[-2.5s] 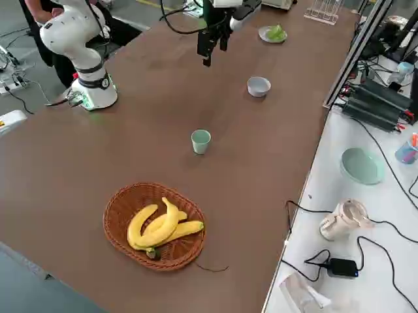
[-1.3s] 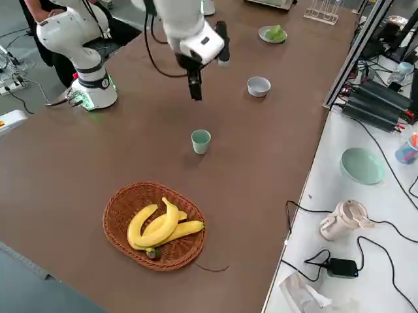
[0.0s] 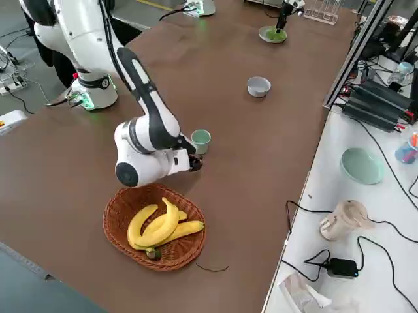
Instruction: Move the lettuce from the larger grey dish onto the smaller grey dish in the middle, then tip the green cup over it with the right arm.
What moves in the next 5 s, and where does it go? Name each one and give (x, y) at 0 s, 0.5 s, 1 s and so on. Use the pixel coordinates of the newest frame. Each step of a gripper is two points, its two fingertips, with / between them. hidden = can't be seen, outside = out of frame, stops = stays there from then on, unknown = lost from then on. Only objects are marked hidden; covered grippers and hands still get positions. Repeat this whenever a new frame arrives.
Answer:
green lettuce leaf: (276, 35) (279, 27) (282, 20) (283, 18) (273, 33) (266, 49) (263, 62) (260, 76) (262, 78) stops
green cup: (201, 142) (201, 142) (201, 142) (201, 142) (201, 142) (201, 141) (201, 141) (202, 140) (203, 139) (210, 136) (223, 130)
robot's left gripper: (279, 32)/(278, 28) (279, 34)/(278, 31) (280, 25)/(280, 25) (286, 13)/(286, 13) (275, 27)/(274, 27) (267, 49)/(266, 48) (266, 65)/(265, 65) (260, 73)/(259, 73) (264, 75)/(263, 74) (265, 75)/(262, 74) (270, 71)/(261, 67)
robot's right gripper: (201, 158)/(184, 143) (203, 160)/(186, 148) (204, 160)/(187, 148) (205, 156)/(188, 145) (205, 155)/(189, 145) (207, 156)/(191, 145) (210, 152)/(193, 142) (211, 151)/(194, 141) (212, 148)/(197, 140) (216, 144)/(205, 137) (234, 136)/(221, 128)

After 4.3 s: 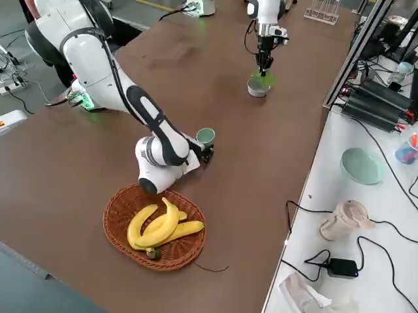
green cup: (204, 139) (218, 132) (231, 126) (241, 117) (247, 106) (253, 95) (253, 85) (253, 78) (252, 75) stops
robot's left gripper: (264, 75)/(263, 74) (268, 75)/(261, 72) (284, 52)/(274, 48) (304, 9)/(296, 2) outside outside outside outside outside outside outside
robot's right gripper: (212, 146)/(200, 139) (226, 139)/(214, 132) (242, 134)/(230, 125) (245, 129)/(236, 119) (250, 118)/(241, 108) (256, 103)/(248, 92) (257, 86)/(250, 75) (253, 85)/(249, 74) (252, 80)/(249, 68) stops

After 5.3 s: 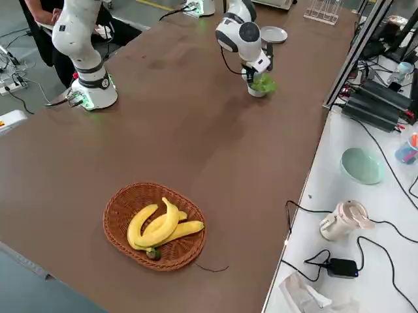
robot's right gripper: (251, 80)/(251, 68) (252, 82)/(253, 69) (252, 81)/(254, 69) (251, 82)/(253, 70) (249, 82)/(251, 70) (248, 81)/(250, 69) (247, 79)/(250, 67) (246, 76)/(251, 65) (245, 76)/(251, 65) (246, 72)/(253, 61) (246, 71)/(254, 61)

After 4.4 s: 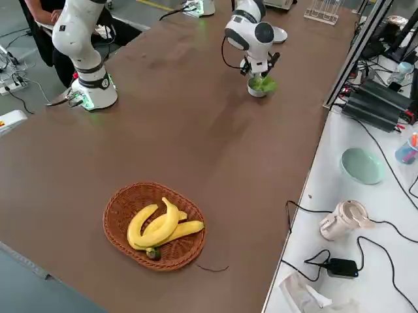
green cup: (253, 68) (253, 70) (253, 72) (251, 81) (244, 94) (229, 104) (215, 114) (208, 122) (201, 130) (195, 137) (195, 138)
robot's right gripper: (245, 72)/(253, 62) (246, 70)/(254, 61) (247, 74)/(253, 62) (252, 90)/(250, 77) (251, 101)/(242, 91) (234, 112)/(223, 104) (220, 119)/(208, 114) (208, 132)/(196, 127) (204, 140)/(192, 134) (205, 142)/(188, 135) (204, 145)/(187, 136)

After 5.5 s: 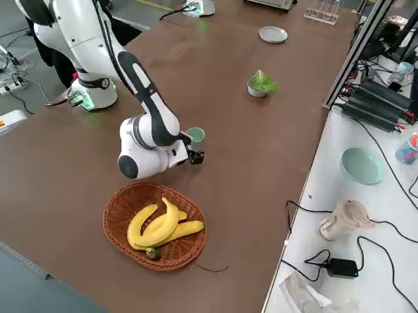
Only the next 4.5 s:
robot's right gripper: (202, 153)/(185, 144) (208, 155)/(191, 141) (223, 150)/(210, 132) (241, 133)/(236, 111) (245, 107)/(250, 86) (243, 95)/(248, 74) (231, 64)/(240, 46) (216, 40)/(229, 26) (220, 49)/(232, 35) (221, 50)/(233, 36)

